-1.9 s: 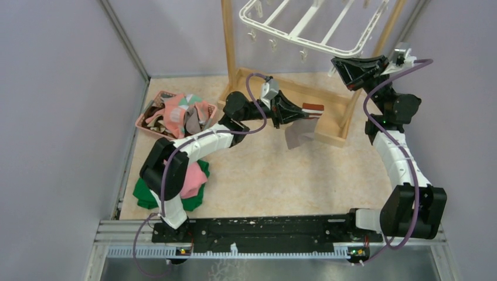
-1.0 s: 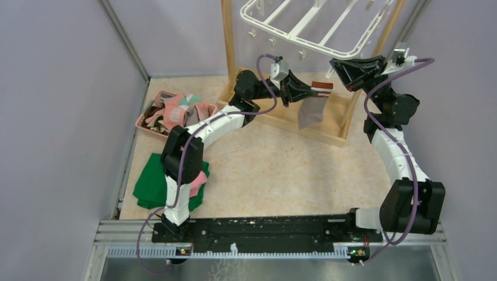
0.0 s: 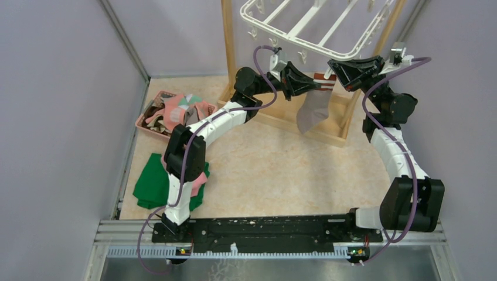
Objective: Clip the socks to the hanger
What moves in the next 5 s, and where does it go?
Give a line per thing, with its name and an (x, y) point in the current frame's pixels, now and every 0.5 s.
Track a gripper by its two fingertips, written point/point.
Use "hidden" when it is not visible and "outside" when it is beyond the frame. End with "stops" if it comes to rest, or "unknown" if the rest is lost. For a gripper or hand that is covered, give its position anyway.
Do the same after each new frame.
grey sock with red-striped cuff: (315, 104) (318, 100) (317, 99) (316, 97) (316, 96) (319, 97) (322, 97) (325, 95) (329, 93) stops
robot's left gripper: (320, 84)/(320, 84) (321, 80)/(321, 80) (321, 79)/(321, 79) (321, 77)/(321, 77) (321, 76)/(321, 76) (321, 76)/(321, 76) (310, 82)/(315, 94) (281, 109)/(288, 129) (246, 122)/(260, 134) (212, 97)/(228, 97) (195, 113)/(211, 112)
robot's right gripper: (329, 59)/(330, 58) (328, 60)/(329, 59) (328, 60)/(329, 59) (328, 60)/(329, 59) (327, 61)/(328, 60) (325, 63)/(330, 58) (324, 77)/(340, 63) (325, 106)/(343, 97) (306, 136)/(319, 127) (302, 139)/(314, 130) (300, 138)/(313, 130)

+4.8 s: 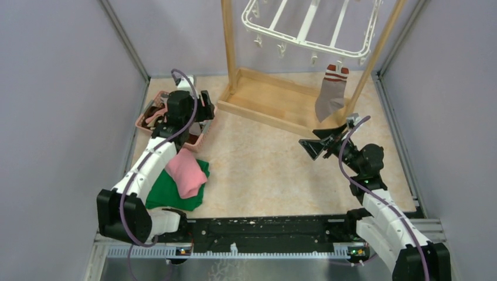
grey sock with red-striped cuff: (193, 120) (193, 120) (193, 120) (190, 117) (187, 107) (202, 104) (239, 124) (270, 144) (273, 149) (271, 157) (275, 156)
robot's left gripper: (197, 107)/(213, 106) (191, 117)/(206, 116) (186, 120)/(196, 118) (189, 115)/(189, 115) (182, 97)/(182, 97) (187, 83)/(187, 83) (228, 103)/(228, 103) (269, 137)/(269, 137) (270, 134)/(270, 134) (246, 123)/(251, 123) (244, 155)/(246, 156)
robot's right gripper: (300, 139)/(313, 130) (298, 139)/(311, 131) (297, 140)/(310, 132) (296, 140)/(310, 132) (296, 140)/(310, 132) (296, 141)/(310, 132) (286, 150)/(298, 136) (275, 161)/(288, 139) (277, 155)/(278, 154) (275, 157)/(275, 156) (277, 149)/(278, 148)

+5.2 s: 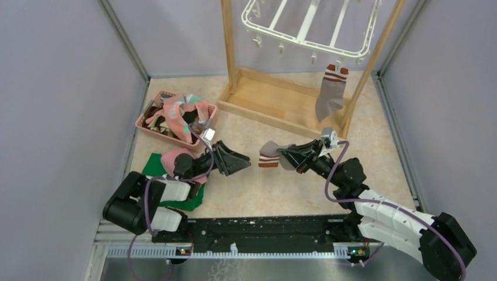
grey sock with red-striped cuff: (277, 155) (277, 154) (276, 156) (255, 155) (249, 153) (257, 153) (258, 155) (257, 157) (261, 162) (267, 167) (266, 168)
robot's left gripper: (249, 157)/(250, 162) (262, 154)/(263, 160) (265, 156)/(265, 156) (254, 145)/(254, 145) (251, 142)/(251, 142) (255, 143)/(255, 143) (257, 143)/(257, 143) (255, 143)/(255, 142) (241, 145)/(250, 160) (255, 150)/(259, 177) (269, 153)/(272, 170)
robot's right gripper: (278, 148)/(279, 147) (278, 149)/(278, 148) (278, 149)/(278, 148) (278, 153)/(288, 142) (269, 170)/(278, 149) (261, 170)/(271, 150) (262, 155)/(263, 153) (268, 153)/(269, 153) (276, 154)/(276, 153) stops

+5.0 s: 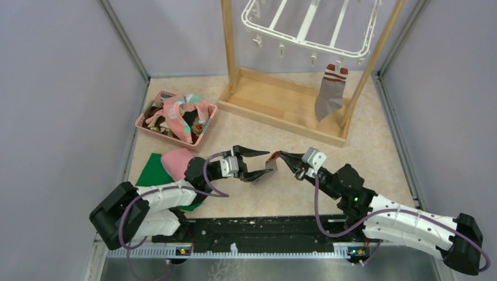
robot's left gripper: (270, 153)/(273, 169) (274, 156)/(274, 156) (267, 153)/(267, 153) (268, 158)/(268, 158) (268, 158)/(268, 159) (265, 152)/(269, 168) (269, 155)/(271, 165) (270, 159)/(270, 159) (266, 155)/(266, 155) (262, 155)/(262, 155) (257, 155)/(257, 155)
robot's right gripper: (279, 152)/(279, 151) (280, 150)/(281, 150) (276, 159)/(292, 138) (270, 163)/(277, 150) (275, 156)/(275, 155) (276, 156)/(277, 155) (276, 156)/(277, 155) (276, 156)/(277, 155) (283, 148)/(301, 129) (288, 110)/(309, 93) (292, 88)/(316, 71)

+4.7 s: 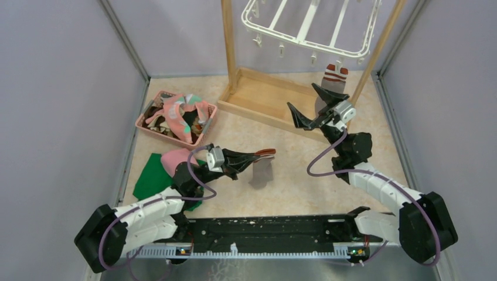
grey sock with red-striped cuff: (331, 92) (331, 92) (331, 92) (332, 93) (333, 94) (336, 94) stops
robot's right gripper: (289, 101)/(312, 83) (293, 84)/(316, 68) (297, 73)/(320, 60) (293, 65)/(315, 53) (293, 58)/(314, 46) (295, 57)/(315, 46) (299, 59)/(317, 49) (301, 58)/(319, 48) (304, 57)/(322, 47) stops

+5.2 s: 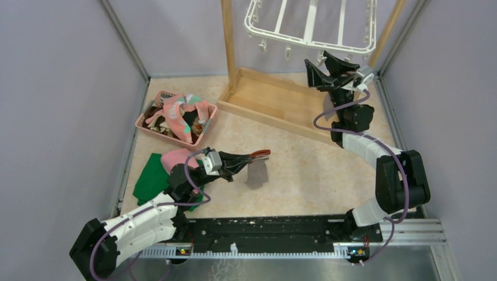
grey sock with red-striped cuff: (339, 94) (337, 94) (335, 93) (333, 93) (332, 92) (333, 92) (331, 89) (316, 87) (294, 85) (297, 88) (321, 99)
robot's right gripper: (307, 58)/(322, 50) (312, 57)/(323, 50) (313, 61)/(324, 54) (312, 86)/(327, 73) (312, 113)/(335, 98) (337, 97)/(359, 91) (337, 91)/(341, 90) (309, 97)/(310, 97) (283, 88)/(284, 88) (283, 93)/(287, 89) (304, 106)/(316, 97)

